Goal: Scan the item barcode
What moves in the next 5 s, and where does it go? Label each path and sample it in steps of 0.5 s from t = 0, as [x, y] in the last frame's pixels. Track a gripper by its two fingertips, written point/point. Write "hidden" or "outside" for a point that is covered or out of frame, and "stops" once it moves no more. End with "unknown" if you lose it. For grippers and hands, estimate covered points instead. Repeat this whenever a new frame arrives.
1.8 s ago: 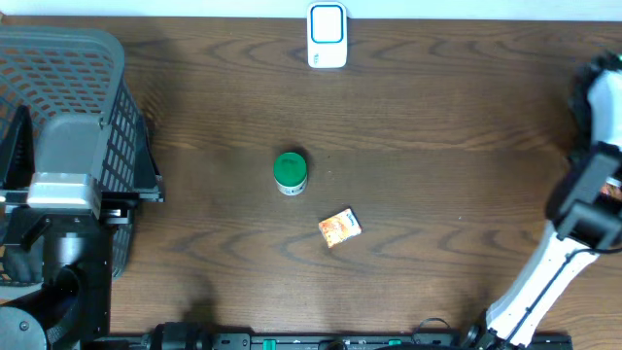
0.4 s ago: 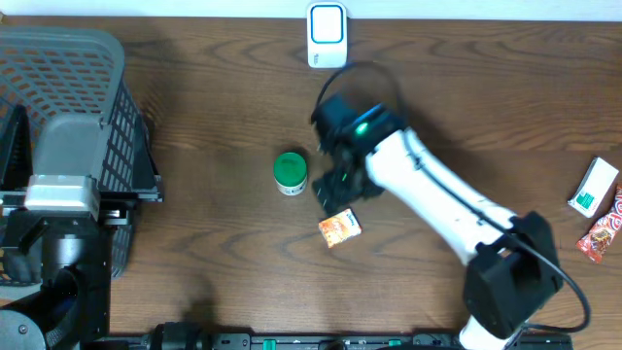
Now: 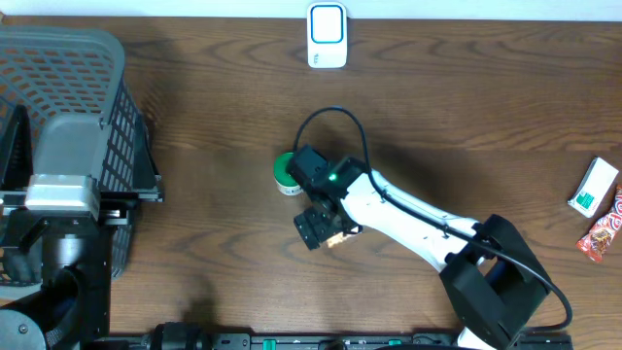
small orange packet: [340, 227] [340, 227] [340, 227] [342, 223] [347, 211] [345, 186] [338, 116] [331, 46] [327, 4] hidden [590, 141]
robot's right gripper: [311, 238]/[352, 217] [314, 230]/[356, 213] [322, 241]/[357, 225] [328, 237]/[353, 227] [329, 218]/[356, 216] [320, 182]/[343, 182] [313, 58]/[335, 53] [319, 24]/[339, 20] [318, 16]/[337, 12] [345, 48]/[365, 43] [567, 96]/[592, 101]

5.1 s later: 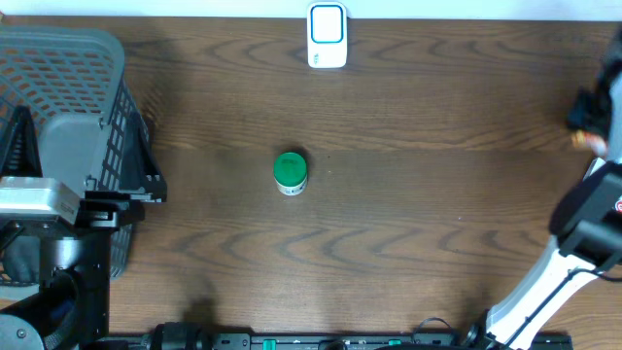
small orange packet: [590, 141] [595, 162] [600, 183] [603, 195] stops
white jar with green lid: [290, 173] [290, 173] [290, 173] [290, 173] [290, 173] [290, 173] [296, 175] [310, 179] [314, 168] [304, 150] [296, 88]
robot's right gripper: [581, 127]/[605, 135] [595, 136]/outside [352, 63]/[398, 74] [275, 141]/[324, 151] [262, 161]/[307, 173] [269, 184]/[307, 192] [278, 183]/[306, 188] [299, 189]/[328, 190] [297, 175]/[326, 179] [289, 172]/[318, 178] [274, 96]/[301, 94]

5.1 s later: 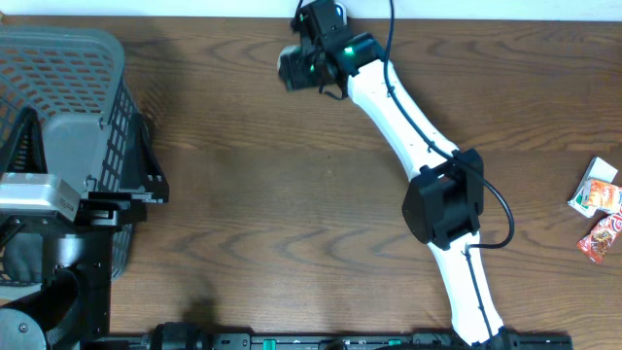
small orange packet: [603, 195] [603, 195] [603, 195] [603, 195] [603, 195] hidden [597, 195] [586, 193] [575, 191] [571, 194] [570, 198]
white jar with green lid: [294, 61] [307, 11] [329, 13] [355, 26] [477, 63] [601, 97] hidden hidden [587, 157] [596, 164] [605, 171]
white and green flat box: [593, 187] [593, 187] [593, 187] [593, 187] [593, 187] [593, 187] [587, 186] [574, 184] [561, 182] [557, 184] [557, 187]
red candy bar: [606, 225] [606, 225] [606, 225] [606, 225] [606, 225] [608, 225] [608, 221] [606, 212] [603, 203] [603, 204] [603, 209]
robot's left gripper: [33, 109]/[134, 113] [34, 108]/[134, 113] [50, 88]/[144, 92] [55, 81]/[147, 85] [53, 81]/[144, 84] [29, 112]/[117, 115] [19, 113]/[109, 117] [25, 113]/[113, 117] stops
robot's right gripper: [283, 70]/[310, 66] outside [311, 13]/[339, 7] [321, 33]/[348, 27] [493, 48]/[532, 53] outside outside outside [592, 157]/[611, 183] [590, 160]/[620, 196] outside

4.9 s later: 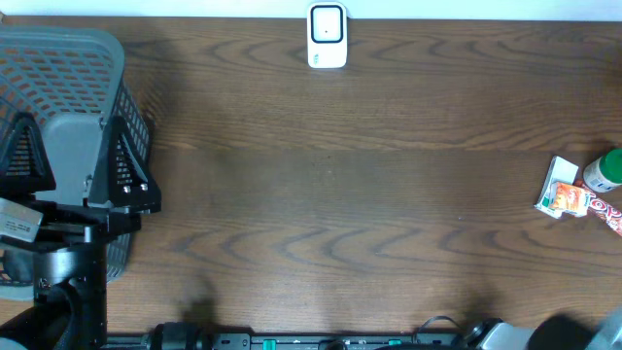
robot's left gripper: [25, 114]/[114, 117] outside/[98, 166] [42, 171]/[128, 174] [135, 265]/[194, 253] [147, 320]/[204, 305] [148, 320]/[205, 305] [148, 320]/[205, 305] [148, 320]/[205, 305] [148, 320]/[205, 305] [134, 222]/[195, 219] [143, 183]/[201, 184]
robot's right gripper: outside outside [535, 324]/outside [507, 288]/[610, 232] [489, 259]/[588, 208] [458, 206]/[535, 181] [448, 197]/[503, 187] [453, 198]/[505, 197] stops

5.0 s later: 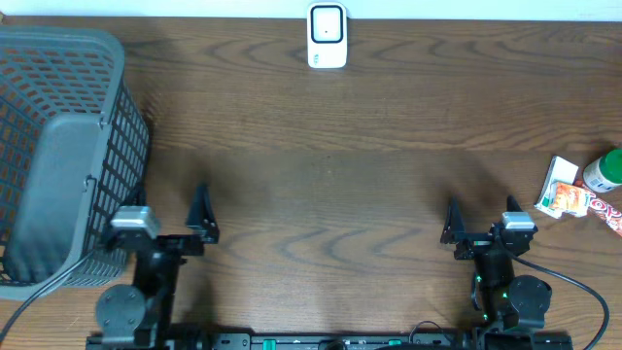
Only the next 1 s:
robot's left gripper: [143, 183]/[201, 184] [166, 194]/[221, 199] [160, 199]/[214, 198]

